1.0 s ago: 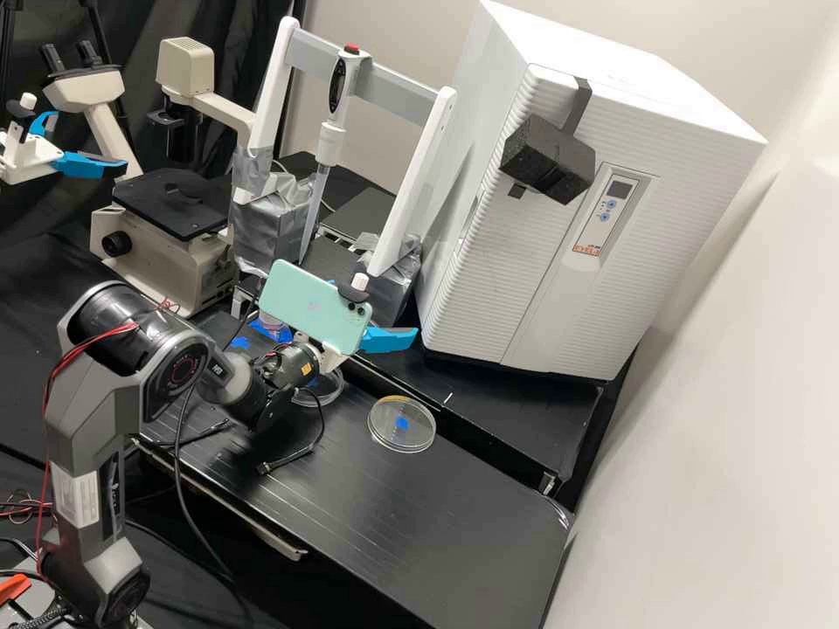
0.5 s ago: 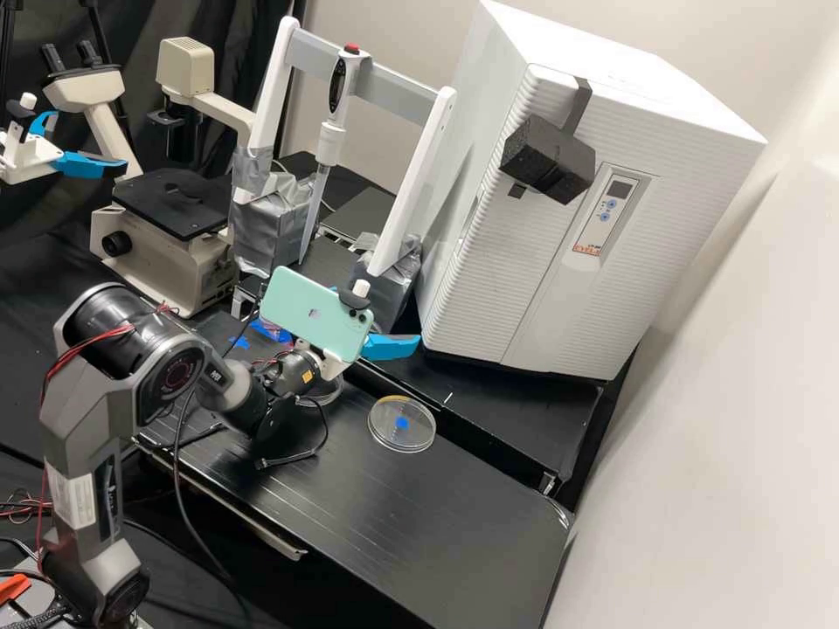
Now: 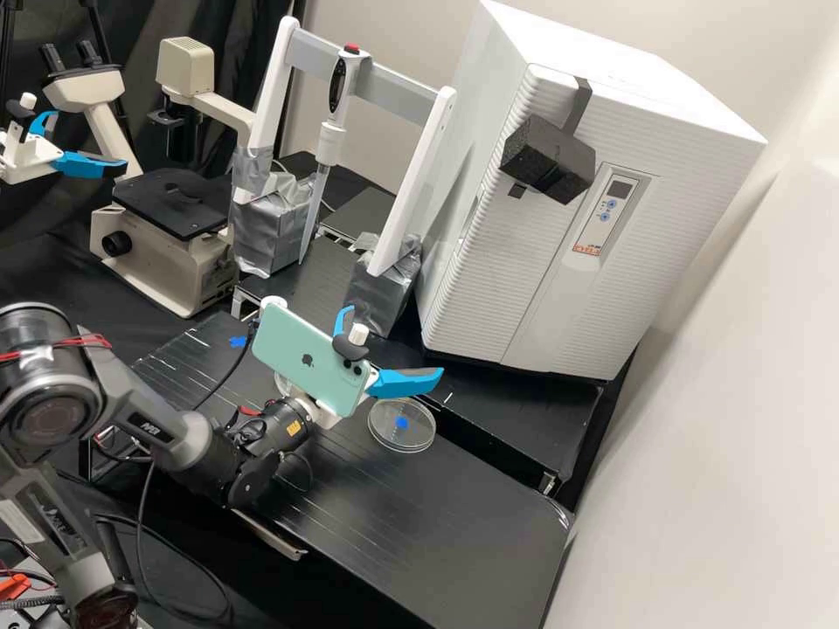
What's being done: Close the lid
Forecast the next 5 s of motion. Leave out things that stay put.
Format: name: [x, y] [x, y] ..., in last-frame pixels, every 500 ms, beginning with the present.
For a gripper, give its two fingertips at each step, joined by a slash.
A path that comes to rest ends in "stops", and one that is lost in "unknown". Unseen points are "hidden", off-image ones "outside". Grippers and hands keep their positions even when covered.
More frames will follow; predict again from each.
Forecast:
clear petri dish lid with blue mark: [401, 425] [401, 425] [401, 425] [401, 425] [401, 425] [404, 425] [409, 427] [409, 424] [389, 392] [350, 364] [322, 368]
robot's right gripper: [442, 384]/[363, 322] [454, 433]/[378, 362] [441, 464]/[370, 389] [444, 480]/[374, 405] [438, 466]/[391, 416] [438, 466]/[391, 416] [439, 464]/[392, 414] [439, 464]/[392, 414] [433, 447]/[385, 395] [372, 373]/[312, 340] [350, 385]/[288, 360]

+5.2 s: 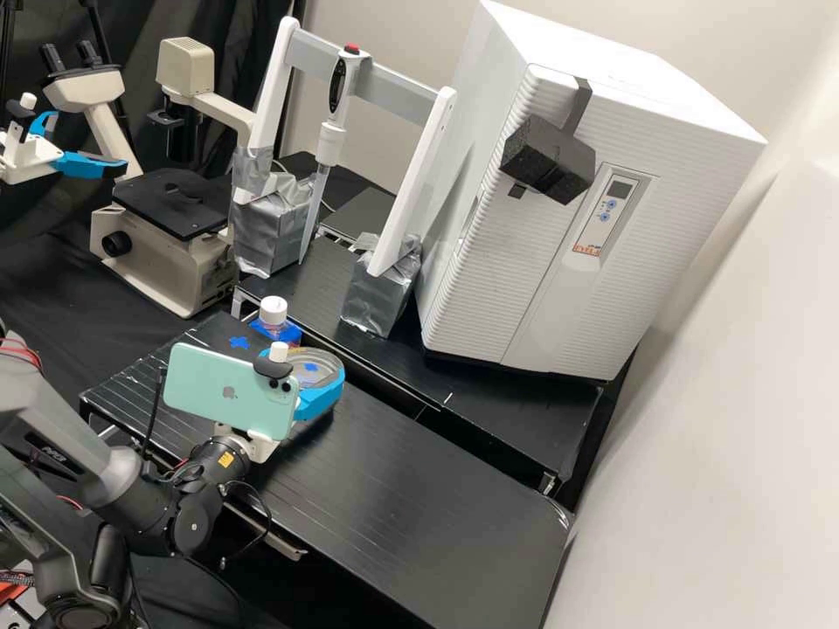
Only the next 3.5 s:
robot's right gripper: [352, 389]/[290, 363] [353, 392]/[291, 365] [351, 381]/[288, 353] [357, 392]/[295, 363] [351, 384]/[289, 357] [353, 397]/[292, 368] [366, 414]/[274, 368] [356, 361]/[259, 328]

